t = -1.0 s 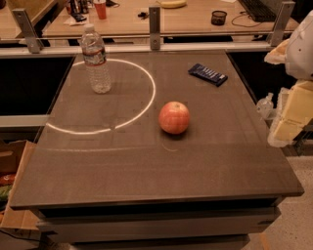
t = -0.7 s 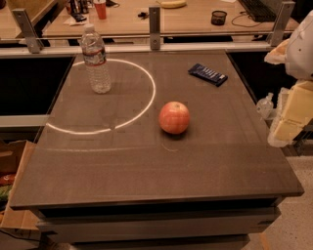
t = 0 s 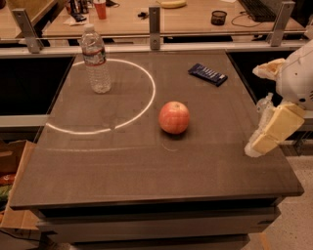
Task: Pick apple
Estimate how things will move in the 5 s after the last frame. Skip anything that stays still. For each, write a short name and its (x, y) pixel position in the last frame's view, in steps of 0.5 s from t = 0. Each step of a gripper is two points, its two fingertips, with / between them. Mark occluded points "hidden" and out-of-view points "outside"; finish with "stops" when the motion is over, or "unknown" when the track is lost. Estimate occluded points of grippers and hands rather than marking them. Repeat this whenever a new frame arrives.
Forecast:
robot gripper: (255, 71)/(250, 152) (240, 76)/(229, 154) (234, 79)/(218, 153) (232, 80)/(213, 150) (230, 81)/(207, 148) (224, 85)/(200, 146) (214, 88)/(192, 145) (204, 90)/(184, 145) (196, 90)/(178, 145) (187, 92)/(171, 145) (176, 96)/(165, 145)

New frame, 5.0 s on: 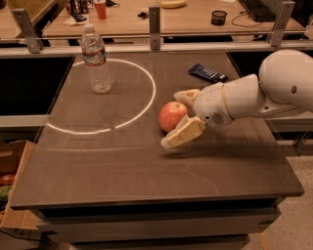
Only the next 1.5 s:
red apple: (174, 118) (171, 119) (167, 111) (164, 104)
robot gripper: (176, 96)/(165, 145) (165, 103)/(161, 134) (161, 96)/(156, 126) (158, 89)/(153, 118)

